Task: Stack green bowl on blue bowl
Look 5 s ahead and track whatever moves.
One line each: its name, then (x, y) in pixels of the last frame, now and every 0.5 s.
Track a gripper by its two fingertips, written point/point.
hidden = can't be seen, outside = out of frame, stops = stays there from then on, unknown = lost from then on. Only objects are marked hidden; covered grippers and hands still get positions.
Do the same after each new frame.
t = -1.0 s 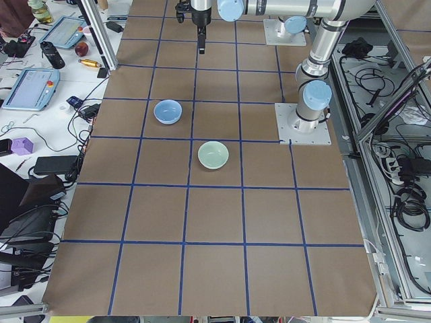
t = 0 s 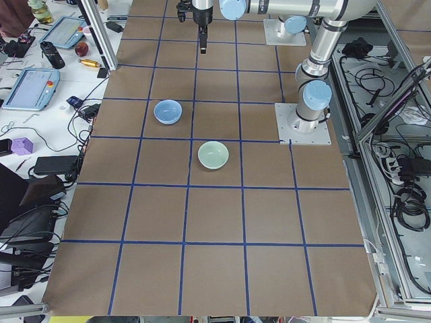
green bowl: (213, 155) (213, 155) (213, 155) (213, 155) (213, 155) (213, 155) (213, 155) (214, 155) (205, 144) (191, 125) (176, 107)
black robot gripper: (203, 54)/(203, 49) (203, 55)/(203, 51) (204, 71)/(204, 66) (207, 108)/(207, 102) (210, 146)/(211, 139) (212, 173)/(213, 165) (211, 176)/(212, 167) (210, 174)/(211, 167) (201, 162)/(202, 155) (187, 142)/(188, 137) (174, 122)/(174, 119)

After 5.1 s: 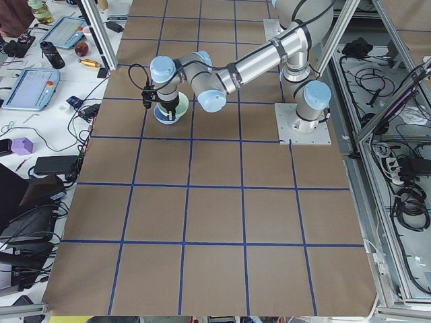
green bowl: (174, 104) (170, 105) (166, 106) (167, 108) stops
black robot gripper: (172, 120)/(172, 116) (168, 120)/(168, 117) (164, 121)/(164, 118) (164, 122)/(165, 119) (164, 121)/(165, 117) (167, 109)/(166, 105) (170, 96)/(167, 93) (183, 71)/(182, 67) (197, 49)/(197, 45) (201, 47)/(201, 43) (204, 46)/(204, 42)

